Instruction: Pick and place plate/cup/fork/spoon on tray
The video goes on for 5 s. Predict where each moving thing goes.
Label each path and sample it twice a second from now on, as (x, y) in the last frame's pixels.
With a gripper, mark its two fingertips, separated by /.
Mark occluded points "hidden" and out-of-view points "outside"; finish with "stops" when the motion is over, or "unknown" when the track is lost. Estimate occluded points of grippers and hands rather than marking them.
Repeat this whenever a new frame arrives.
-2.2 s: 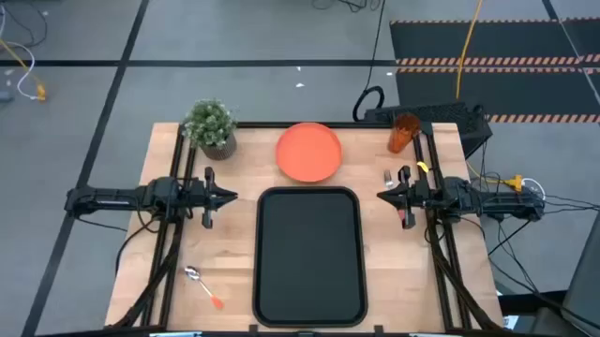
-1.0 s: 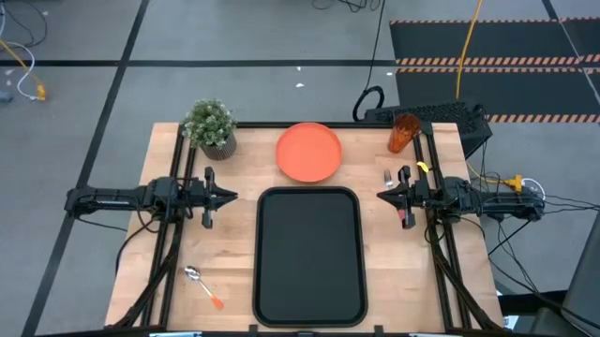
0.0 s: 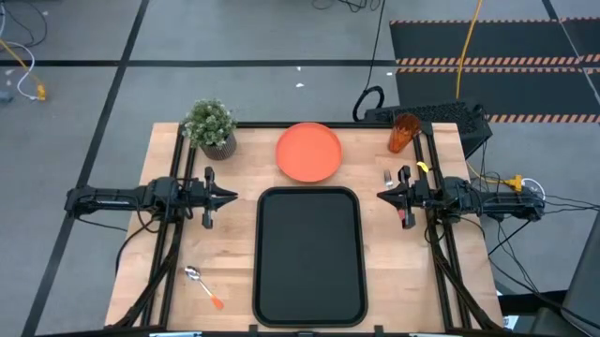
robot's left gripper: (238, 196)/(237, 198) (237, 189)/(238, 192) (232, 185)/(232, 187) (217, 185)/(215, 187) (240, 203)/(239, 205) (287, 218)/(287, 220) (299, 210)/(299, 213) (298, 188)/(299, 191) (293, 238)/(293, 242) (294, 208)/(295, 211) (305, 188)/(307, 191)

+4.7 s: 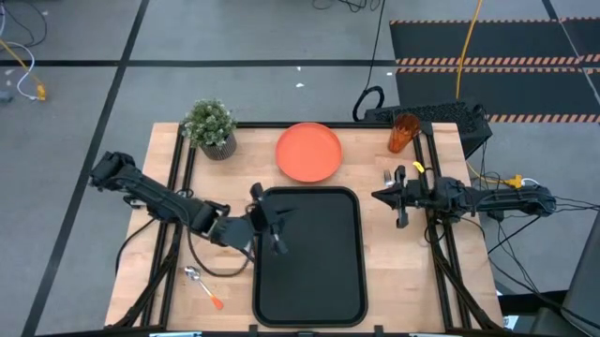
orange plate: (308, 152) (308, 152) (308, 152) (308, 152) (308, 152) (308, 152) (304, 149) (298, 140) (304, 169) (308, 212) (309, 237)
robot's left gripper: (299, 208)/(300, 211) (304, 177)/(305, 179) (297, 161)/(300, 170) (294, 164)/(294, 179) (293, 168)/(292, 179) (293, 172)/(291, 182) (291, 174)/(291, 176) (292, 170)/(292, 171) (304, 196)/(304, 196) (308, 257)/(308, 258) (306, 273)/(306, 273)

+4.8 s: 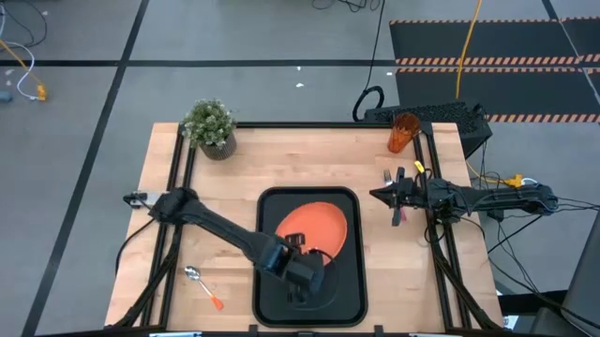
robot's left gripper: (308, 272)/(308, 272) (303, 275)/(303, 277) (308, 274)/(309, 282) (309, 273)/(309, 282) (294, 300)/(296, 309) (285, 295)/(288, 304) (282, 293)/(284, 302) (285, 295)/(287, 304) (279, 302)/(282, 311) (269, 309)/(273, 318) (267, 311)/(270, 320)
robot's right gripper: (369, 195)/(369, 195) (369, 196)/(369, 196) (369, 196)/(369, 196) (369, 197)/(369, 197) (370, 197)/(370, 197) (367, 195)/(367, 194) (354, 199)/(354, 191) (342, 192)/(342, 185) (331, 192)/(330, 184) (329, 195)/(329, 188) (334, 195)/(334, 188)

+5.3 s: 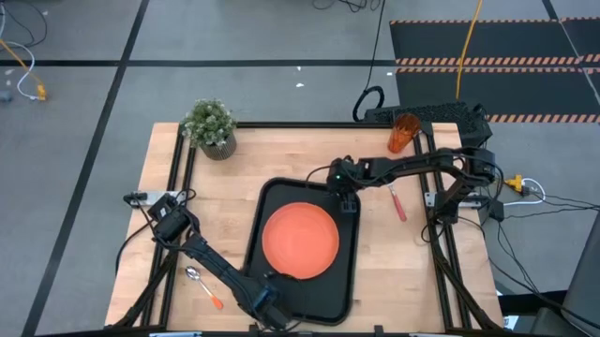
orange plate: (300, 241) (300, 232) (305, 229) stops
black tray: (301, 250) (299, 243) (305, 240) stops
robot's left gripper: (250, 296)/(253, 304) (245, 264)/(247, 273) (236, 251)/(238, 259) (272, 266)/(277, 274) (274, 281)/(277, 290) (259, 265)/(262, 273) (259, 251)/(261, 259) (263, 249)/(268, 257) (260, 273)/(266, 279) (241, 283)/(249, 288) (248, 278)/(255, 283)
robot's right gripper: (346, 197)/(345, 190) (356, 203)/(356, 196) (357, 200)/(357, 193) (344, 191)/(345, 184) (360, 213)/(359, 206) (363, 221)/(362, 214) (364, 239)/(363, 232) (356, 232)/(355, 224) (363, 196)/(365, 189) stops

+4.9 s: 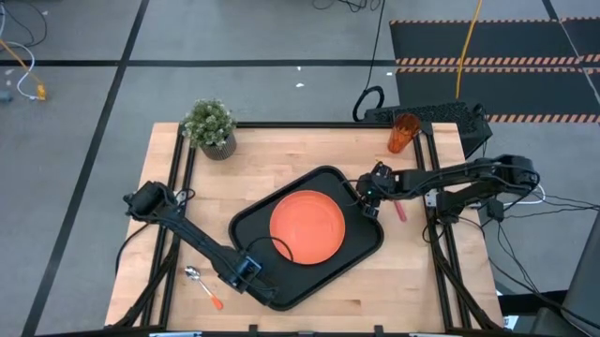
robot's left gripper: (248, 278)/(255, 283) (257, 286)/(264, 290) (253, 286)/(260, 290) (255, 279)/(262, 284) (253, 282)/(261, 283) (238, 281)/(247, 281) (241, 277)/(249, 277) (240, 275)/(248, 276) (241, 268)/(249, 270) (235, 245)/(242, 249) (238, 232)/(245, 235)
robot's right gripper: (362, 195)/(364, 188) (361, 194)/(364, 185) (360, 193)/(363, 184) (358, 193)/(361, 184) (358, 193)/(361, 183) (358, 194)/(361, 184) (357, 193)/(359, 184) (356, 196)/(358, 186) (354, 200)/(356, 191) (354, 203)/(355, 194) (356, 205)/(357, 195)

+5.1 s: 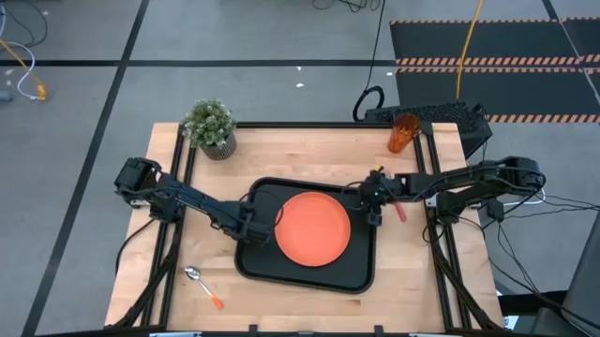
orange plate: (313, 228) (311, 228) (311, 228) (311, 228) (311, 225) (312, 219) stops
black tray: (307, 235) (306, 234) (306, 234) (306, 234) (306, 231) (307, 225) stops
robot's right gripper: (359, 206)/(360, 197) (354, 199)/(356, 189) (354, 188)/(356, 179) (356, 191)/(358, 182) (359, 190)/(360, 181) (355, 179)/(357, 170) (355, 179)/(357, 170) (350, 176)/(353, 167) (349, 177)/(352, 168) stops

